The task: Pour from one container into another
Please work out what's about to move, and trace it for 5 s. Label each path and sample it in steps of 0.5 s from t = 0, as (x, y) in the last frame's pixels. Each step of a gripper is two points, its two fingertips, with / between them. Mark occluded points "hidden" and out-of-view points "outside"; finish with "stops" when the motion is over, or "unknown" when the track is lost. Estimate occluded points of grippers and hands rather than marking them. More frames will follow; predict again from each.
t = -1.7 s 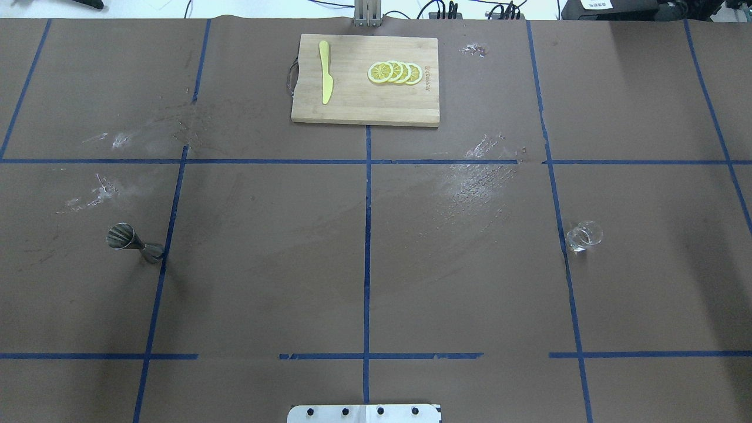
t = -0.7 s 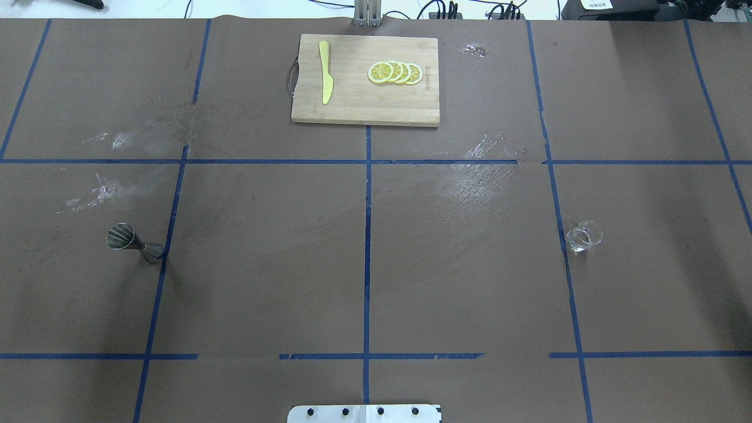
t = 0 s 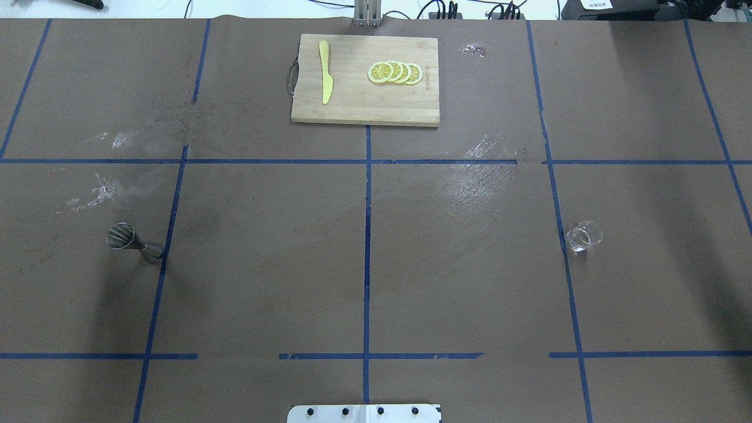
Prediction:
robot's left gripper: outside outside (71, 109)/(116, 123) (113, 166)/(160, 174) (81, 188)/(131, 195) (84, 209)/(133, 214) (97, 223)/(144, 229) (108, 234)/(154, 241) (122, 238)/(163, 244) (133, 237)/(157, 240) (137, 238)/(154, 240)

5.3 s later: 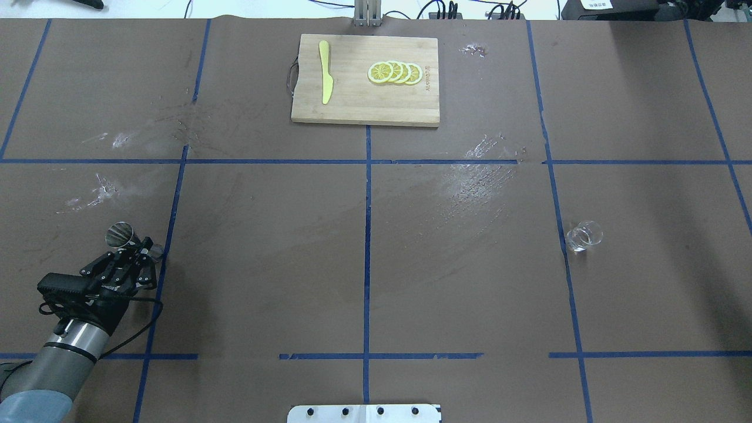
steel double-cone jigger: (135, 243) (131, 239) (150, 234) (204, 223) (266, 199) (340, 189) (394, 186) (404, 186) stops
robot's left gripper: (140, 239)/(152, 240) (139, 235)/(149, 236) (154, 230)/(164, 232) (217, 219)/(225, 224) (271, 195)/(277, 204) (355, 189)/(360, 199) (394, 185)/(398, 196) stops
robot's right gripper: outside outside outside outside outside outside outside (733, 149)/outside (656, 180)/(704, 178) (632, 192)/(679, 191) (602, 205)/(649, 205)

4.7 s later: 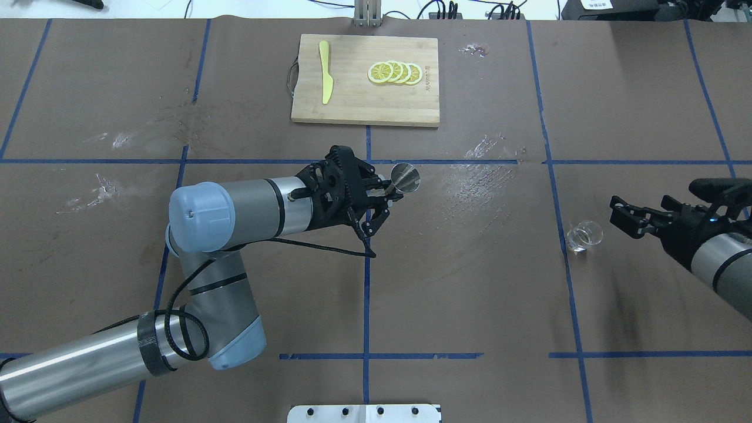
steel double-cone jigger: (403, 186) (401, 186) (399, 187) (399, 187) (398, 187) (394, 188) (390, 189) (386, 190) stops
small clear glass cup: (584, 237) (584, 237) (584, 237) (584, 237) (583, 236) (580, 233) (577, 230) (571, 222) (556, 204) (520, 183) (483, 174)
robot's left gripper: (398, 184)/(402, 195) (397, 184)/(400, 195) (395, 185)/(399, 196) (395, 185)/(399, 196) (395, 186)/(399, 196) (392, 187)/(396, 197) (390, 187)/(394, 198) (382, 189)/(386, 200) stops
robot's right gripper: (616, 199)/(663, 198) (588, 209)/(635, 208) (572, 217)/(618, 216) (567, 225)/(611, 224) (561, 230)/(603, 229) (568, 228)/(593, 227) (569, 227)/(593, 225) (548, 217)/(573, 213) (538, 199)/(562, 192) (500, 178)/(525, 167) (473, 166)/(501, 153)

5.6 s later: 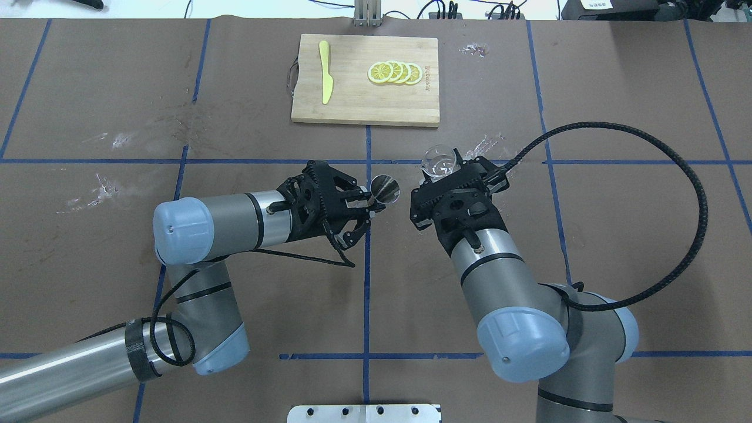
small clear glass cup: (439, 163) (425, 173) (420, 172) (415, 170) (412, 168) (414, 166) (413, 166) (410, 167) stops
robot's right gripper: (427, 168)/(454, 153) (416, 175)/(442, 160) (412, 174)/(438, 158) (411, 173)/(435, 155) (413, 169)/(433, 149) (418, 165)/(434, 143) (418, 167)/(431, 143) (419, 168)/(429, 144) stops

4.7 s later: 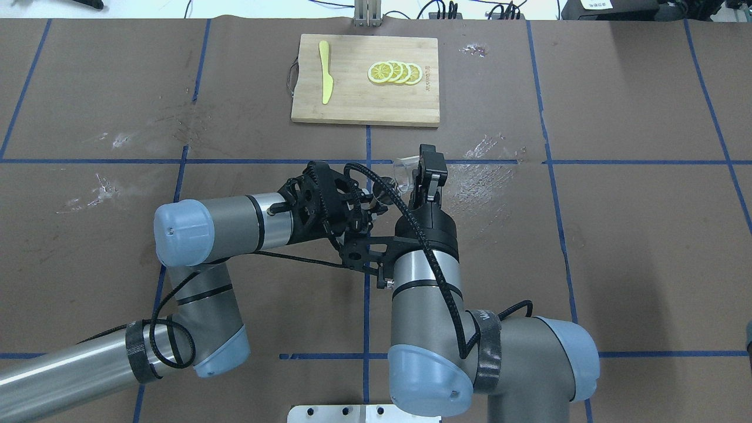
steel double-cone jigger: (385, 195) (385, 195) (385, 197) (384, 197) (382, 197) (357, 190) (322, 181) (267, 181) (146, 190) (105, 182) (92, 196)
small clear glass cup: (409, 173) (407, 171) (402, 167) (398, 162) (406, 158) (424, 144) (441, 126) stops
robot's left gripper: (383, 198)/(387, 209) (384, 199)/(387, 210) (383, 200)/(387, 211) (383, 201)/(386, 211) (381, 200)/(385, 211) (372, 193)/(376, 203) (325, 181)/(329, 192) (238, 177)/(242, 187) (161, 188)/(165, 198) (115, 171)/(122, 179) (112, 194)/(120, 199)
robot's right gripper: (420, 171)/(426, 147) (416, 171)/(422, 147) (410, 166)/(419, 140) (398, 162)/(415, 137) (398, 163)/(422, 141) (423, 143)/(449, 121) (436, 132)/(462, 111) stops

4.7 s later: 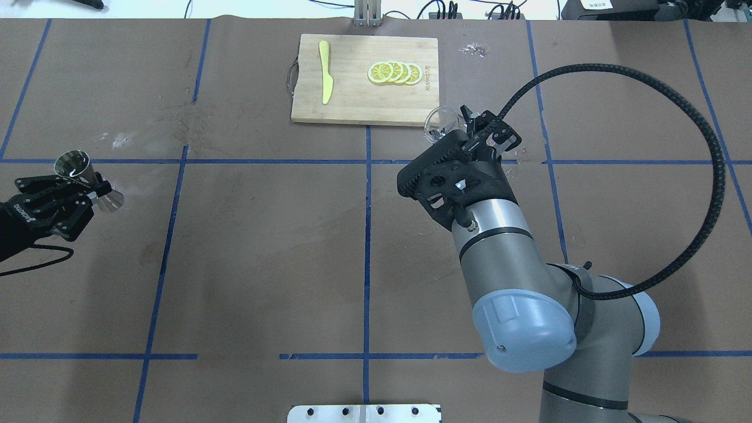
steel double-cone jigger: (88, 181) (96, 210) (98, 231) (99, 237) (110, 241) (120, 245) (123, 248) (129, 246) stops
robot's left gripper: (105, 178)/(112, 185) (112, 207)/(120, 211) (109, 229)/(118, 232) (109, 232)/(118, 235) (121, 232)/(130, 235) (131, 239)/(140, 242) (134, 242)/(142, 245) (140, 241)/(149, 244) stops

